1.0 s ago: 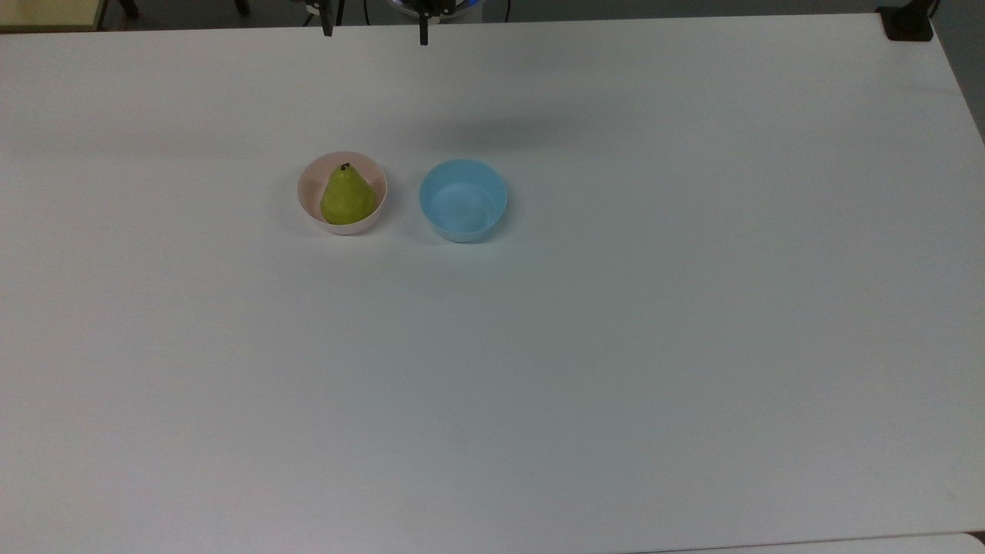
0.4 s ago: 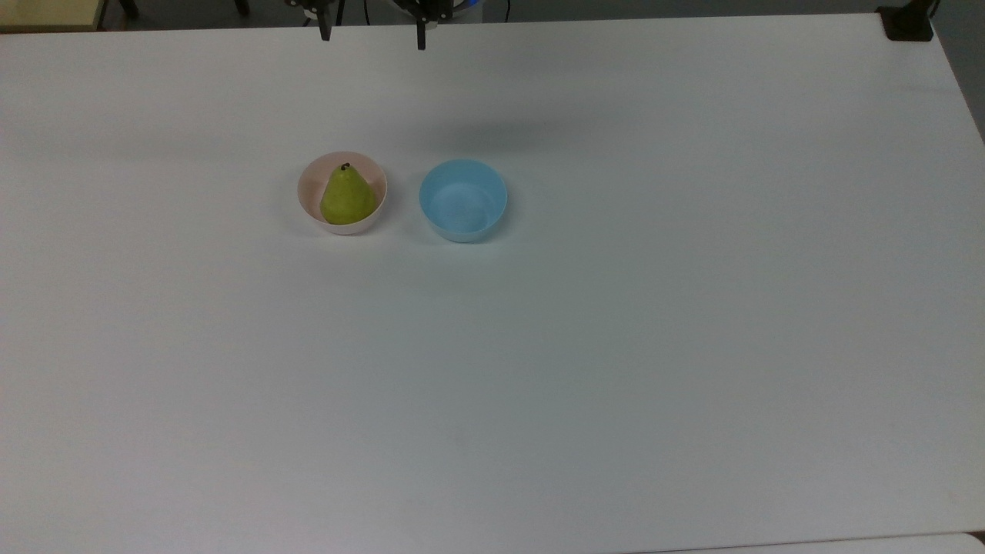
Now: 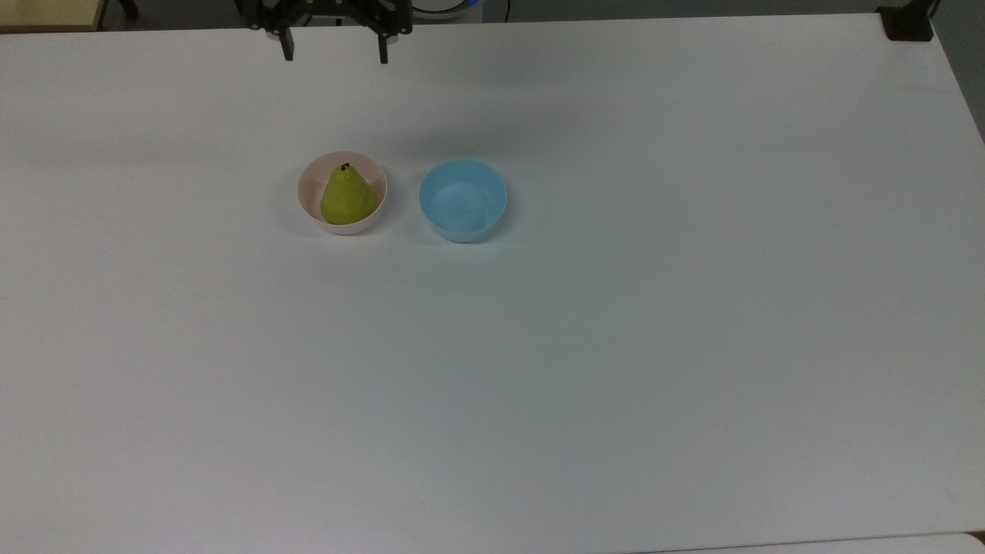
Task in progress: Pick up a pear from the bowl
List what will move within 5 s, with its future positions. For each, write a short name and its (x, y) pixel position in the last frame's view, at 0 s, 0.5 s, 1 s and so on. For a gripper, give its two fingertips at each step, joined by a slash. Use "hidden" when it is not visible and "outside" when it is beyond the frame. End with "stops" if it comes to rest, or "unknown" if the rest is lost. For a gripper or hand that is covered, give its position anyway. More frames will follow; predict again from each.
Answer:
green pear: (348, 195) (348, 195) (348, 195) (347, 195) (344, 194) (338, 181) (307, 144) (228, 180) (196, 208) (197, 218) (197, 218)
black two-finger gripper: (289, 60)/(385, 63) (280, 118)/(364, 115) (292, 170)/(364, 162) (309, 193)/(366, 186) (318, 195)/(366, 189) (311, 179)/(361, 173) (279, 141)/(333, 137) (202, 176)/(256, 175) (168, 203)/(222, 204) (165, 209)/(224, 210) (176, 168)/(261, 172)

